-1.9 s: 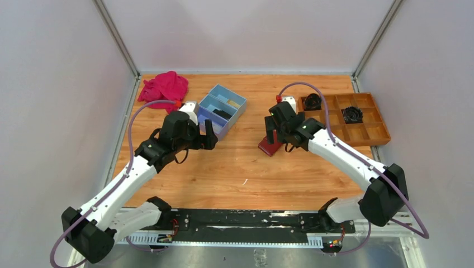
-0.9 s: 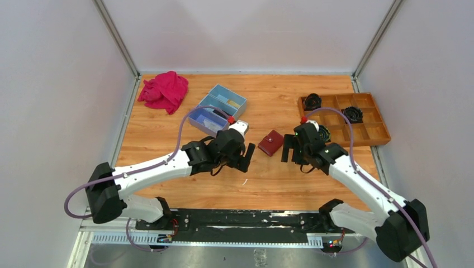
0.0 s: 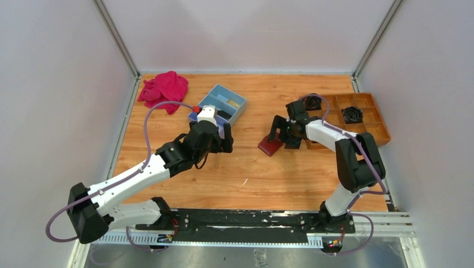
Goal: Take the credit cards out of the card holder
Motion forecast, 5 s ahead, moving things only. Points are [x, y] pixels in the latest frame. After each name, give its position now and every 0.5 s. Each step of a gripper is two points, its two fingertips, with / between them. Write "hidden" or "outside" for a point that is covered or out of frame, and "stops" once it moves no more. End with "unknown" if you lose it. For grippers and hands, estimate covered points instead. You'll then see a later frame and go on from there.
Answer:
red card holder: [271, 143] [270, 143] [270, 143] [270, 143] [270, 143] [270, 143] [269, 149] [267, 156] stops
robot's left gripper: [211, 137]/[233, 139] [212, 140]/[234, 142] [209, 141]/[230, 143] [211, 143]/[233, 146] [211, 143]/[233, 146] [212, 145]/[234, 147] [214, 144]/[235, 147] [217, 145]/[238, 149] [243, 143]/[262, 149] [261, 144]/[275, 148] [263, 151]/[271, 153]
robot's right gripper: [267, 139]/[284, 146] [260, 136]/[279, 140] [259, 149]/[278, 149] [261, 153]/[281, 153] [257, 144]/[276, 143] [260, 145]/[281, 145] [261, 146]/[277, 146] [256, 160]/[276, 160] [284, 149]/[304, 153] [288, 159]/[308, 164] [287, 162]/[307, 166]

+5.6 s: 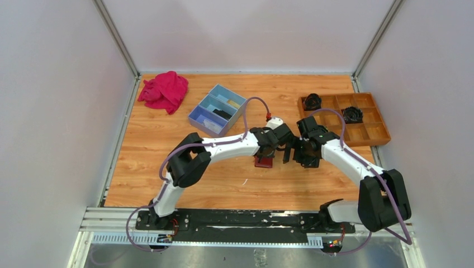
red card holder: [264, 155] [260, 156] [255, 156] [253, 155] stops
robot's left gripper: [265, 151]/[265, 151] [254, 145]/[254, 145] [250, 147]/[262, 151] [247, 151]/[254, 154] [250, 152]/[250, 152] [252, 153]/[252, 153] [244, 147]/[258, 150] [242, 152]/[251, 155] [246, 152]/[249, 153] [247, 151]/[247, 151] [251, 151]/[251, 151]
robot's right gripper: [285, 161]/[305, 166] [280, 159]/[299, 164] [274, 157]/[292, 162] [274, 157]/[292, 162] [274, 157]/[292, 162] [267, 156]/[283, 161] [259, 156]/[274, 163] [259, 156]/[274, 164] [259, 157]/[274, 164] [257, 155]/[270, 162] [253, 156]/[257, 159]

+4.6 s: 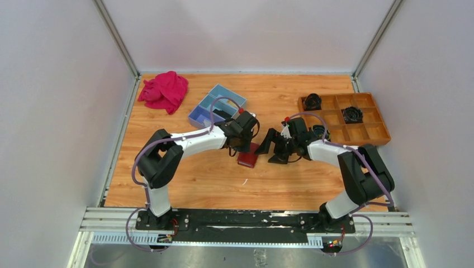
red card holder: [249, 155] [251, 155] [256, 157] [258, 161] [254, 164] [254, 164] [254, 164] [253, 162] [256, 162] [251, 163] [247, 164]
robot's left gripper: [247, 151]/[247, 151] [251, 152]/[251, 152] [245, 154]/[245, 154] [249, 157]/[249, 157] [254, 151]/[254, 151] [231, 156]/[250, 156] [235, 164]/[247, 164] [243, 158]/[243, 158] [256, 150]/[256, 150] [234, 157]/[234, 157] [223, 167]/[223, 167]
robot's right gripper: [255, 153]/[268, 161] [255, 158]/[256, 158] [265, 163]/[266, 163] [274, 163]/[286, 165] [270, 158]/[281, 159] [265, 161]/[278, 160] [266, 161]/[279, 160] [266, 161]/[279, 161] [279, 147]/[292, 149] [267, 156]/[278, 158] [263, 160]/[265, 161]

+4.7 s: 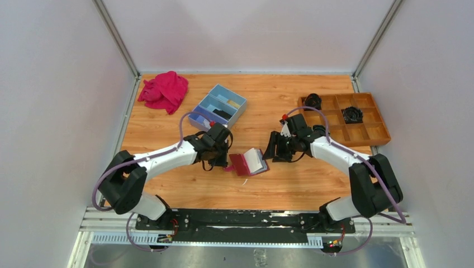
robot's left gripper: [227, 165]/[227, 165] [221, 167]/[221, 167] [215, 161]/[224, 162] [213, 148]/[228, 147] [238, 159]/[242, 157] [241, 156]/[246, 154] [241, 147]/[247, 145] [236, 156]/[239, 154] [237, 161]/[240, 159] [244, 155]/[247, 154] [243, 161]/[248, 159]
robot's right gripper: [263, 158]/[271, 160] [260, 163]/[260, 163] [247, 165]/[247, 165] [241, 168]/[241, 168] [247, 164]/[247, 164] [254, 158]/[254, 158] [241, 167]/[241, 167] [241, 169]/[241, 169] [248, 159]/[248, 159] [255, 155]/[257, 155] [256, 159]/[258, 160]

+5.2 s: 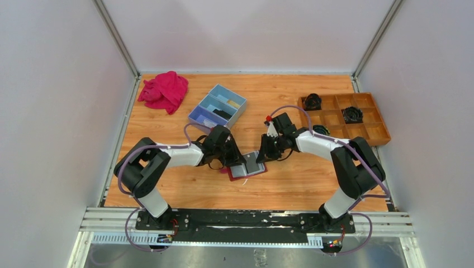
black credit card: [251, 163] [251, 163] [251, 163] [250, 163] [250, 163] [249, 163] [249, 164] [246, 164] [245, 164] stops

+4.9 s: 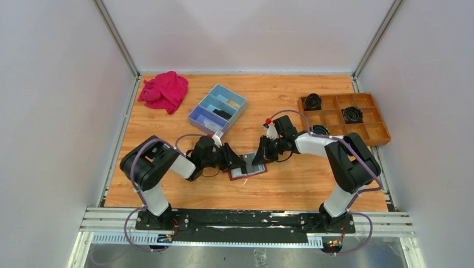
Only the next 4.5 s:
black credit card: [242, 164] [242, 164] [239, 162] [235, 152] [230, 140] [223, 120] [220, 106] [207, 101] stops
robot's left gripper: [244, 166]/[246, 164] [245, 167]/[245, 167] [239, 166]/[239, 166] [235, 157]/[235, 157] [228, 144]/[228, 144] [223, 124]/[223, 124] [221, 109]/[221, 109] [206, 106]/[206, 106] stops
robot's right gripper: [253, 163]/[254, 163] [253, 163]/[254, 163] [253, 163]/[254, 163] [258, 161]/[260, 162] [263, 153]/[267, 154] [272, 148]/[279, 147] [284, 137]/[291, 137] [294, 127]/[301, 127] [303, 118]/[311, 119] [299, 116]/[307, 117]

